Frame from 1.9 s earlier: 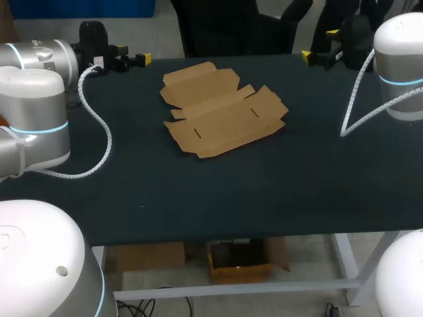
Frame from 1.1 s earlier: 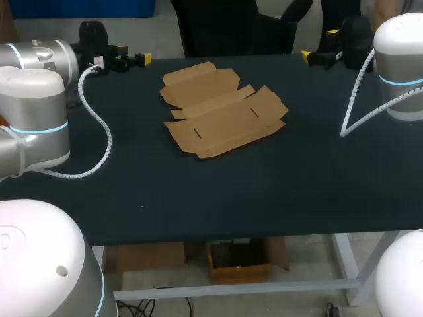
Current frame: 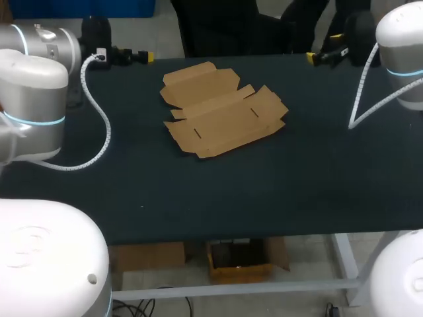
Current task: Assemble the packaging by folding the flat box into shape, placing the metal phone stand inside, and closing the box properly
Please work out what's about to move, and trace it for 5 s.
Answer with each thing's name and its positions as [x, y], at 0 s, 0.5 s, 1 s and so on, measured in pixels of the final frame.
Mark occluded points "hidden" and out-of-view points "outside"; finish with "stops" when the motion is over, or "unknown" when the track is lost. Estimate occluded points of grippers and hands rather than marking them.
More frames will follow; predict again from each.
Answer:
robot's left gripper: [136, 54] [135, 70] [137, 78] [137, 77] [139, 84] [148, 101] [157, 115] [164, 127] [171, 134] [176, 136] [175, 134]
robot's right gripper: [325, 47] [331, 56] [337, 64] [337, 63] [333, 65] [327, 72] [328, 83] [334, 91] [333, 95] [340, 97] [340, 98]

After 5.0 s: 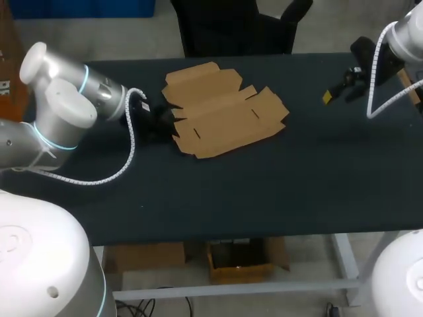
flat brown cardboard box: [223, 112] [224, 126] [226, 137] [227, 143] [227, 144] [227, 144] [227, 144] [227, 144] [227, 144] [229, 149] [231, 157]
robot's left gripper: [175, 134] [173, 135] [168, 145] [167, 154] [156, 138] [146, 131] [149, 130] [158, 140] [164, 149] [168, 156] [168, 163]
robot's right gripper: [340, 98] [339, 98] [337, 99] [338, 101] [341, 109] [343, 116] [343, 117] [341, 129] [341, 133] [341, 137] [340, 139]

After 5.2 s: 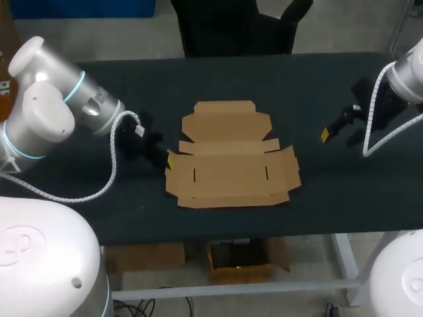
robot's left gripper: [167, 163] [165, 158] [151, 137] [144, 125] [147, 128] [150, 128] [163, 135] [168, 140] [167, 141] stops
robot's right gripper: [340, 139] [339, 140] [339, 133] [332, 123] [322, 122] [320, 123] [309, 132] [301, 137] [301, 140] [298, 143] [291, 142]

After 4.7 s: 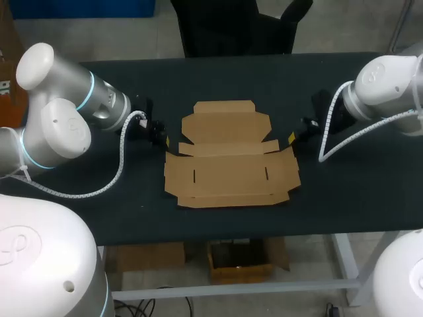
robot's left gripper: [165, 141] [165, 142] [165, 144] [167, 145] [170, 144] [173, 147] [176, 148] [178, 148] [181, 146] [184, 145] [188, 145]
robot's right gripper: [295, 141] [289, 143] [286, 144] [285, 144] [284, 144] [284, 146] [283, 147] [281, 145] [279, 144] [274, 144] [271, 143]

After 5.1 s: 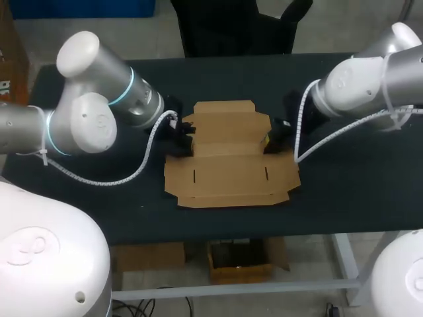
robot's left gripper: [189, 145] [195, 146] [198, 146] [201, 148] [201, 149] [198, 144] [186, 137] [177, 135] [164, 148] [159, 169] [155, 187]
robot's right gripper: [270, 144] [265, 144] [263, 145] [261, 147] [259, 150] [266, 142] [281, 142] [297, 139] [320, 149] [332, 169] [339, 185]

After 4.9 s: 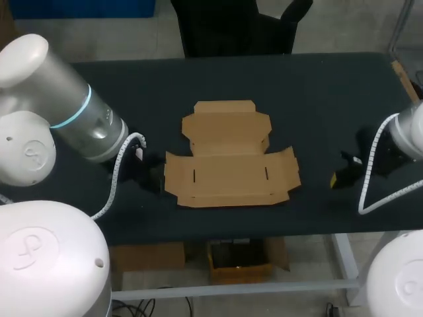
robot's left gripper: [156, 186] [154, 187] [155, 191] [159, 203] [162, 203] [167, 202] [169, 202] [170, 201] [172, 201] [177, 201] [179, 198]
robot's right gripper: [337, 184] [338, 186] [329, 188] [317, 193] [309, 196] [302, 198] [296, 197] [291, 194] stops

